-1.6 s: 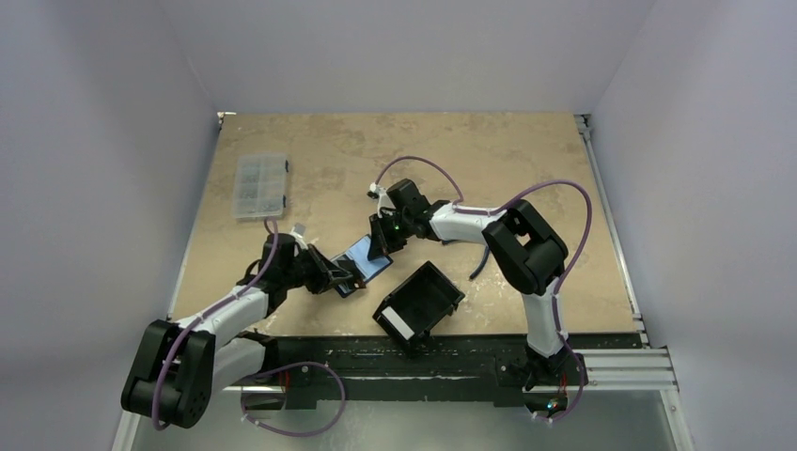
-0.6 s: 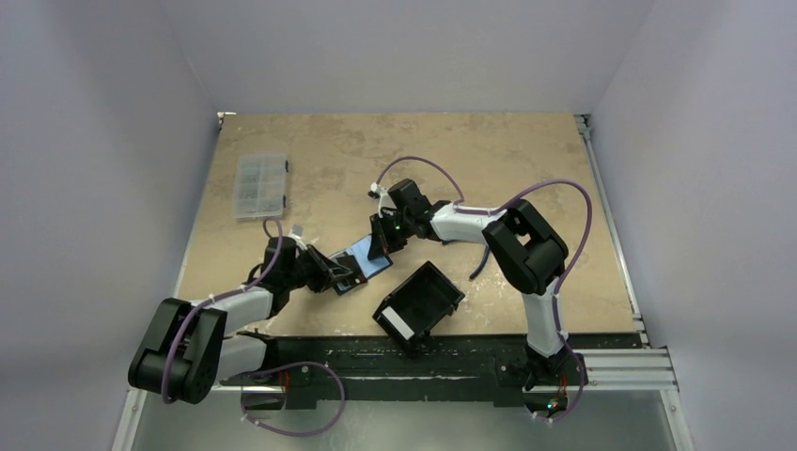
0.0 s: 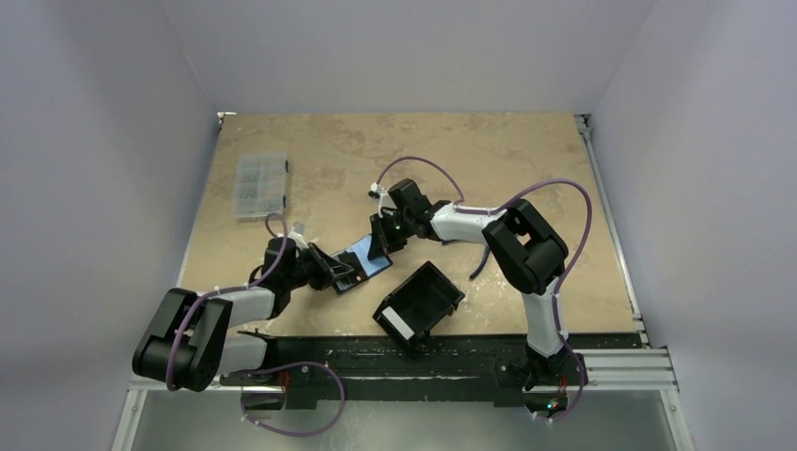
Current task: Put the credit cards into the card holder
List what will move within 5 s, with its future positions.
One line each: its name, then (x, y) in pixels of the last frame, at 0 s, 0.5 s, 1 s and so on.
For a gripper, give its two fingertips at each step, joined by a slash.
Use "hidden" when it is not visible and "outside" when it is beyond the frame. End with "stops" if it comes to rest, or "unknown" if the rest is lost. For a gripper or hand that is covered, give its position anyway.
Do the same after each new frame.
blue card holder: (361, 264) (361, 264) (361, 264) (361, 264) (361, 264) (361, 264) (360, 264) (355, 266) (347, 270) stops
robot's left gripper: (351, 268)/(351, 268) (352, 267)/(352, 266) (351, 264)/(352, 263) (350, 263)/(351, 262) (355, 262)/(355, 261) (348, 263)/(355, 256) (352, 265)/(361, 257) stops

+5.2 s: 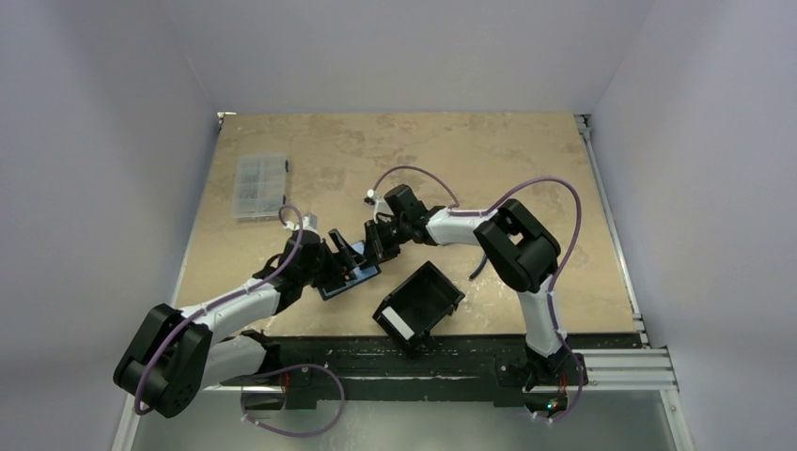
robot's left gripper: (343, 271)/(364, 258) (339, 272)/(360, 260) (333, 276)/(356, 263) (343, 273)/(368, 261) (352, 266)/(377, 257) (347, 266)/(376, 257) (355, 264)/(385, 258) (358, 262)/(386, 254) (343, 248)/(374, 244) (311, 270)/(334, 262) (323, 280)/(330, 277)
robot's right gripper: (361, 266)/(362, 266) (363, 264)/(363, 264) (363, 264)/(363, 264) (368, 261)/(368, 261) (376, 255)/(380, 255) (375, 255)/(378, 255) (375, 253)/(379, 253) (377, 251)/(382, 251) (378, 250)/(389, 248) (377, 250)/(390, 249) (364, 256)/(377, 256)

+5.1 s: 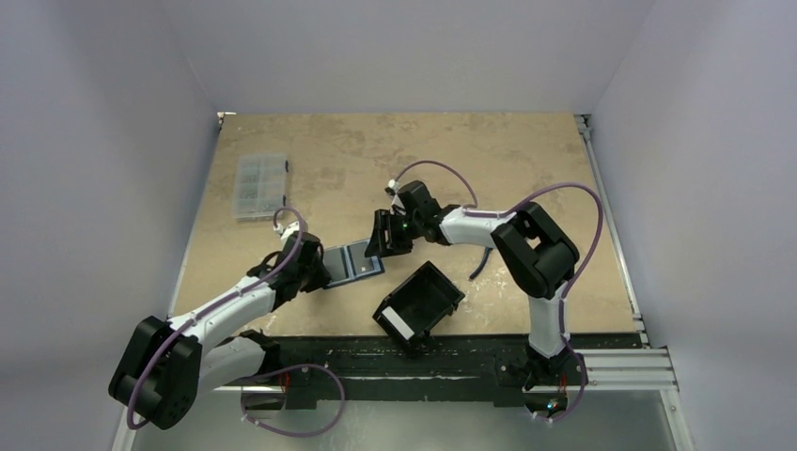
robot's left gripper: (326, 278)/(330, 276) (335, 270)/(336, 269) (342, 273)/(344, 272) (338, 281)/(340, 281) (332, 277)/(336, 275) (322, 256)/(332, 252) (313, 264)/(336, 252) (321, 262)/(340, 249) (327, 257)/(347, 246) (339, 256)/(360, 246) (337, 256)/(359, 247)
robot's right gripper: (365, 255)/(378, 256) (357, 251)/(370, 254) (335, 251)/(350, 253) (380, 228)/(401, 231) (367, 250)/(385, 251) (341, 257)/(355, 255) (347, 259)/(354, 258) (362, 249)/(362, 249) (384, 246)/(385, 246) stops

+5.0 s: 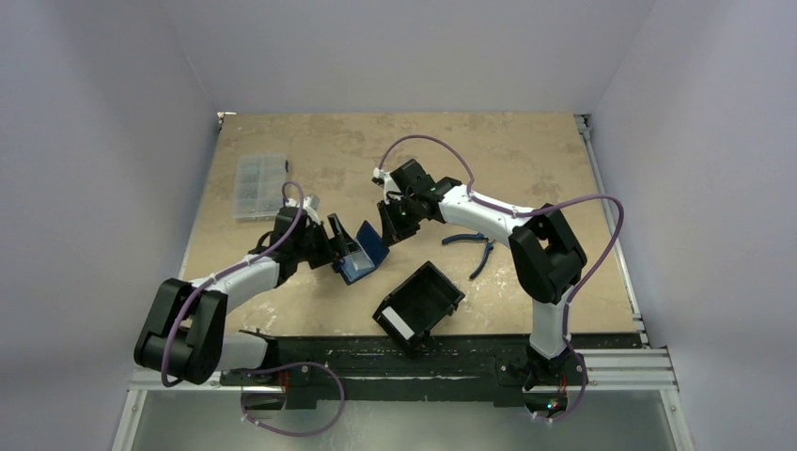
blue card holder: (361, 254) (359, 259) (354, 268) (352, 268) (352, 268) (352, 268) (352, 268) (350, 269) (344, 270) stops
robot's left gripper: (338, 256)/(359, 247) (342, 270)/(359, 261) (335, 269)/(350, 262) (325, 272)/(340, 263) (326, 271)/(346, 259) (336, 268)/(356, 257) (340, 267)/(359, 258) (344, 274)/(360, 264) (351, 282)/(363, 274) (336, 249)/(347, 243) (329, 263)/(331, 262)
robot's right gripper: (384, 245)/(384, 245) (375, 249)/(380, 247) (357, 263)/(364, 261) (356, 275)/(365, 273) (355, 275)/(365, 272) (356, 276)/(366, 273) (357, 276)/(367, 274) (358, 282)/(368, 280) (354, 276)/(364, 274) (354, 270)/(367, 266) (347, 262)/(358, 257)

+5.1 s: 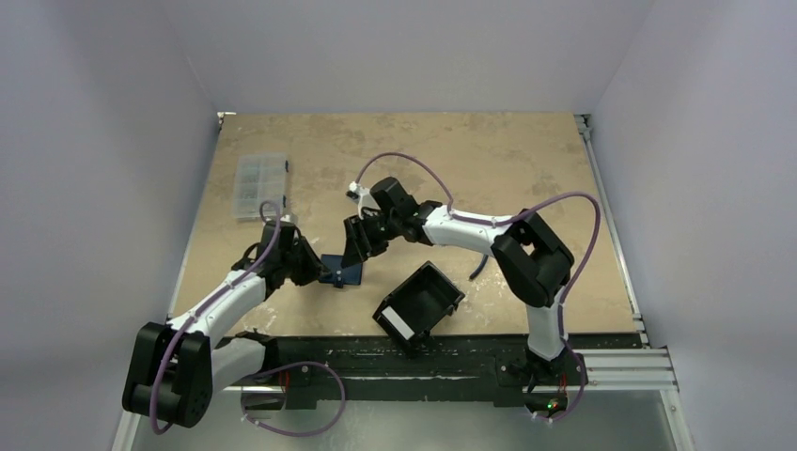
robot's left gripper: (327, 271)/(329, 270) (326, 273)/(328, 272) (326, 273)/(328, 272) (330, 273)/(331, 272) (339, 279)/(340, 278) (320, 261)/(334, 251) (329, 281)/(336, 275) (335, 278)/(347, 268) (330, 260)/(337, 256) (328, 262)/(331, 261) (328, 262)/(330, 261)
robot's right gripper: (342, 265)/(352, 261) (340, 278)/(345, 276) (337, 273)/(338, 272) (342, 271)/(342, 271) (353, 242)/(353, 242) (358, 265)/(373, 260) (348, 253)/(353, 252) (360, 245)/(380, 240) (347, 253)/(364, 252) (345, 258)/(355, 258) (342, 258)/(350, 259)

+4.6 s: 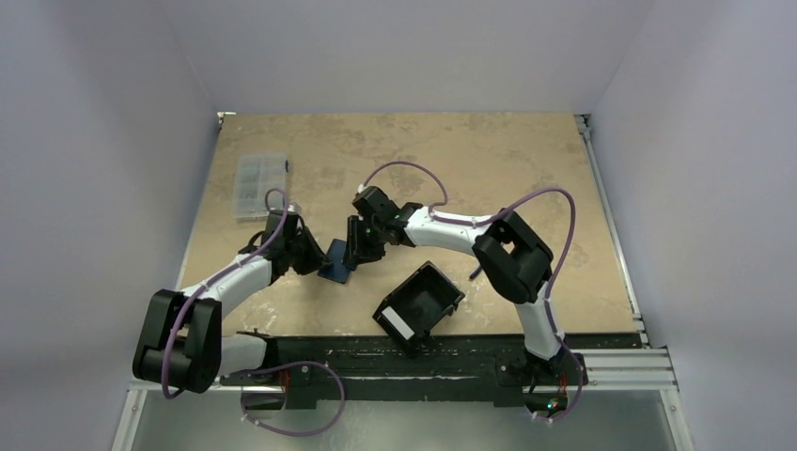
robot's right gripper: (345, 261)/(355, 261) (340, 257)/(349, 258) (343, 256)/(364, 252) (353, 253)/(365, 253) (342, 244)/(356, 242) (348, 255)/(360, 246) (346, 258)/(356, 250) (349, 252)/(357, 245) (349, 257)/(358, 249) (355, 253)/(357, 250) (354, 252)/(354, 252)

